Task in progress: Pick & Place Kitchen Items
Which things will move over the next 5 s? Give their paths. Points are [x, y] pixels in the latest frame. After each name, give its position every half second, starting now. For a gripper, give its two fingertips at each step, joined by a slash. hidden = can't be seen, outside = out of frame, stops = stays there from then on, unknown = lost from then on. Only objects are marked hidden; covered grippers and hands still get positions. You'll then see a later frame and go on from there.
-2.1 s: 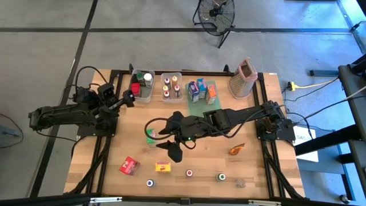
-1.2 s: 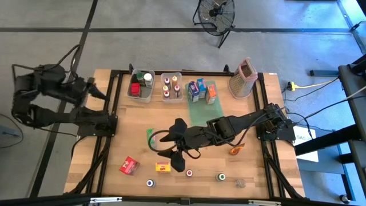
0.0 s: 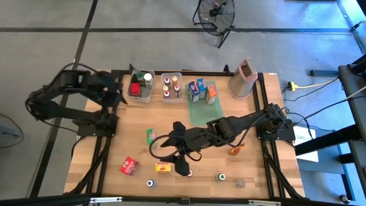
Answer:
green carton: [151, 137] [151, 137] [151, 137] [151, 137] [151, 137] [151, 137] hidden hidden [153, 125] [160, 122] [160, 122]
robot's left gripper: [127, 105]/[120, 118] [143, 123]/[132, 131] [150, 128]/[138, 133] [154, 132]/[142, 136] [156, 135]/[144, 138] [154, 135]/[143, 138] [150, 135]/[143, 137] [143, 130]/[139, 132] [148, 121]/[146, 125] [152, 118]/[151, 122] [152, 118]/[151, 122]
robot's right gripper: [160, 160]/[161, 147] [163, 167]/[163, 153] [163, 168]/[164, 155] [164, 169]/[165, 155] [164, 168]/[165, 154] [164, 167]/[165, 154] [164, 167]/[164, 154] [164, 167]/[165, 153] [161, 152]/[162, 138] [159, 128]/[162, 115] [157, 128]/[162, 113]

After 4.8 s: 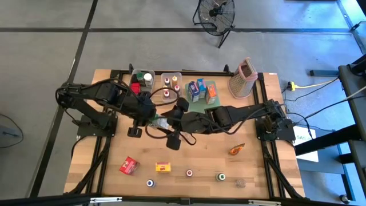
green carton: [160, 122] [160, 121] [160, 121] [160, 120] [160, 120] [160, 120] [172, 117] [187, 112] [202, 108] [216, 107] [224, 106]
robot's left gripper: [152, 118]/[151, 122] [152, 118]/[151, 122] [154, 118]/[153, 122] [154, 118]/[153, 122] [154, 118]/[153, 122] [154, 118]/[153, 122] [156, 117]/[154, 123] [152, 113]/[151, 121] [139, 104]/[137, 113] [136, 102]/[135, 111] [137, 97]/[137, 106]
robot's right gripper: [157, 128]/[161, 115] [156, 128]/[161, 111] [153, 127]/[156, 111] [154, 124]/[156, 114] [153, 124]/[155, 115] [154, 123]/[154, 117] [154, 123]/[154, 117] [164, 116]/[166, 111] [195, 109]/[198, 105] [237, 98]/[240, 94] [229, 105]/[233, 102]

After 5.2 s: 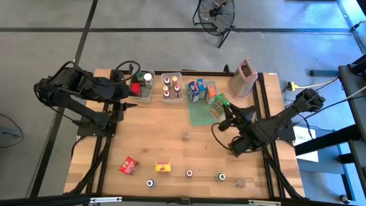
green carton: [220, 106] [214, 102] [213, 99] [213, 98] [212, 98] [212, 98] hidden hidden hidden [214, 107] [214, 107]
robot's left gripper: [137, 96]/[138, 105] [137, 90]/[138, 98] [137, 89]/[138, 97] [137, 88]/[138, 97] [137, 91]/[138, 99] [138, 92]/[138, 100] [138, 92]/[138, 100] [137, 92]/[138, 100] [134, 92]/[135, 100] stops
robot's right gripper: [224, 105]/[228, 103] [215, 102]/[219, 101] [215, 99]/[219, 98] [213, 97]/[217, 96] [212, 97]/[216, 96] [211, 97]/[218, 96] [206, 96]/[214, 94] [194, 106]/[199, 100] [199, 132]/[202, 125] [217, 137]/[218, 129] [227, 148]/[227, 141]

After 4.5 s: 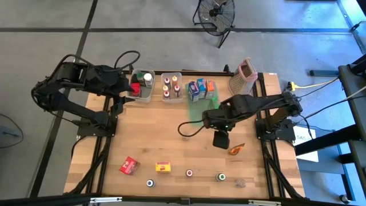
robot's left gripper: [135, 92]/[135, 100] [134, 92]/[134, 101] [144, 100]/[144, 108] [160, 113]/[160, 121] [169, 130]/[169, 138] [159, 150]/[157, 159] [153, 159]/[150, 169] [149, 164]/[146, 173] stops
robot's right gripper: [217, 136]/[219, 129] [226, 148]/[226, 140] [236, 159]/[235, 150] [233, 164]/[229, 156] [228, 165]/[225, 157] [225, 176]/[225, 167] [219, 180]/[222, 172] [221, 177]/[226, 170] [219, 181]/[226, 173] [219, 181]/[226, 173] [220, 186]/[228, 179]

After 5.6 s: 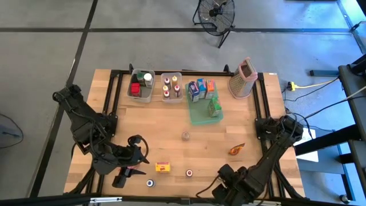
green-capped spice jar: [220, 177] [220, 177] [220, 177] [220, 178] [220, 178] [219, 178] [219, 178] [218, 183] [194, 185] [184, 178] [184, 178]
robot's left gripper: [149, 164]/[146, 174] [149, 164]/[146, 174] [149, 164]/[146, 173] [149, 164]/[146, 173] [149, 163]/[145, 173] [148, 163]/[145, 173] [148, 163]/[145, 173] [150, 161]/[147, 170] [164, 159]/[163, 170] [180, 162]/[179, 173] [183, 163]/[182, 174]
robot's right gripper: [221, 188]/[229, 182] [221, 187]/[229, 180] [217, 181]/[225, 175] [215, 180]/[223, 174] [216, 182]/[223, 176] [215, 180]/[222, 175] [216, 179]/[220, 176] [213, 183]/[217, 180] [193, 188]/[195, 182] [183, 182]/[185, 175] [183, 182]/[184, 175]

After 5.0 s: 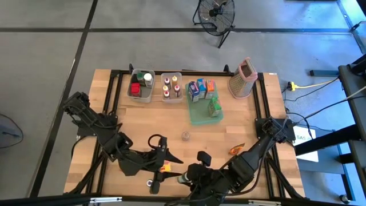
green-capped spice jar: [184, 178] [184, 177] [184, 176] [184, 176] [184, 176] [184, 176] [184, 177] [183, 174] [176, 156] [169, 138] [165, 128]
robot's left gripper: [183, 163]/[182, 174] [185, 165]/[182, 179] [191, 165]/[188, 179] [193, 167]/[190, 181] [193, 166]/[191, 179] [193, 170]/[191, 178] [194, 173]/[192, 180] [193, 174]/[192, 180] [192, 175]/[190, 181] [177, 147]/[177, 154] [166, 109]/[169, 114]
robot's right gripper: [183, 182]/[184, 175] [183, 180]/[184, 174] [183, 180]/[184, 173] [183, 179]/[184, 172] [183, 179]/[184, 172] [183, 179]/[184, 172] [183, 180]/[185, 173] [183, 181]/[184, 173] [184, 190]/[187, 174] [191, 197]/[193, 181] [209, 146]/[213, 131]

